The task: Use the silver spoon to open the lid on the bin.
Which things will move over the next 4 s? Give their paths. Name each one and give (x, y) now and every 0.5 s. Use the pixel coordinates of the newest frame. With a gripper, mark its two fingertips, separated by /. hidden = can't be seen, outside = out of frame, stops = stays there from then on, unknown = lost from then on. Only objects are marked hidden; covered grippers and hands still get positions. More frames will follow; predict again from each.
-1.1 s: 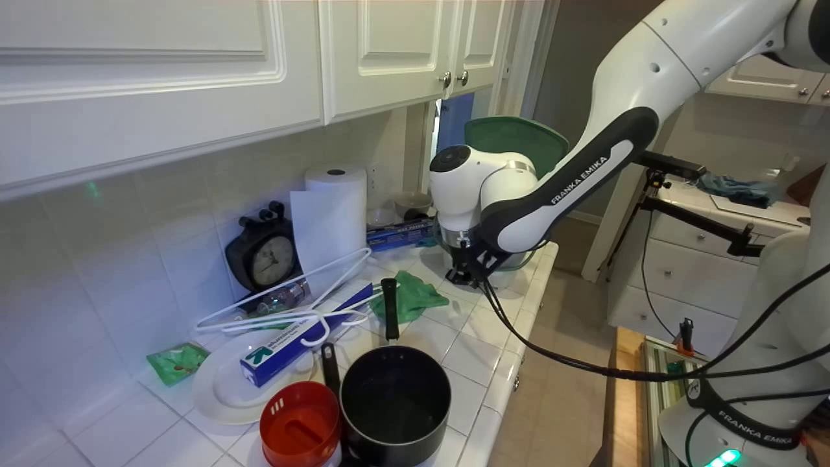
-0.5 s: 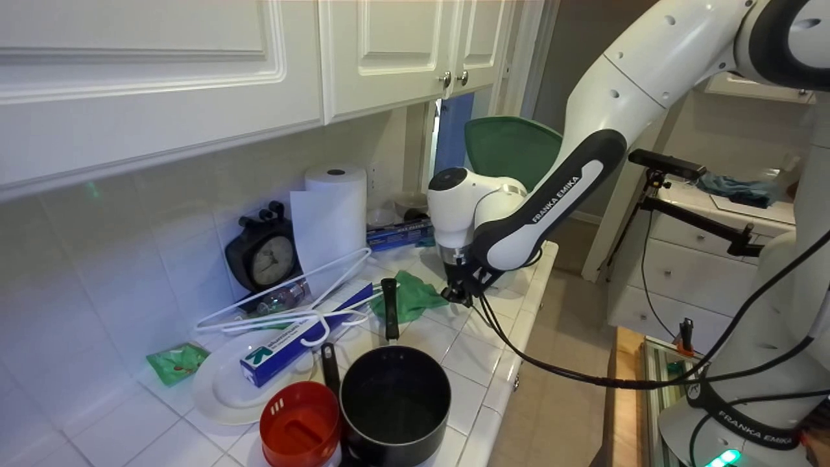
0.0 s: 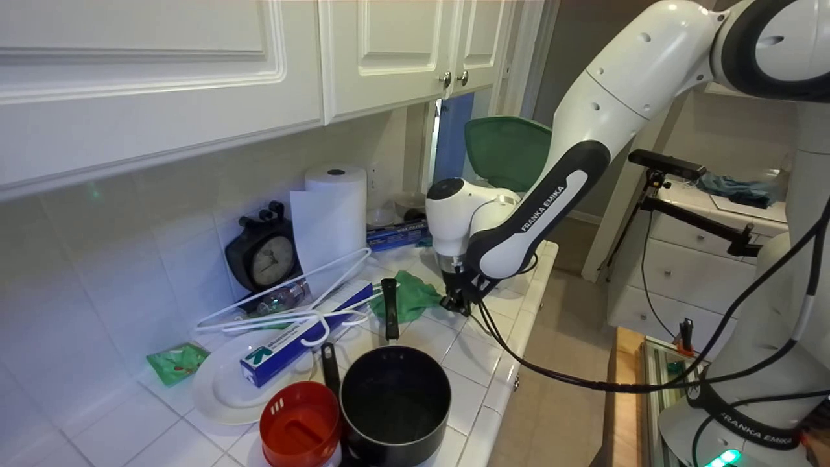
gripper: (466, 311)/(465, 312) (463, 313)/(462, 314) (469, 309)/(458, 320) (466, 301)/(444, 323) (458, 290)/(432, 311) (468, 267)/(439, 288) (483, 252)/(451, 272) (503, 234)/(469, 250) (518, 224)/(483, 240)

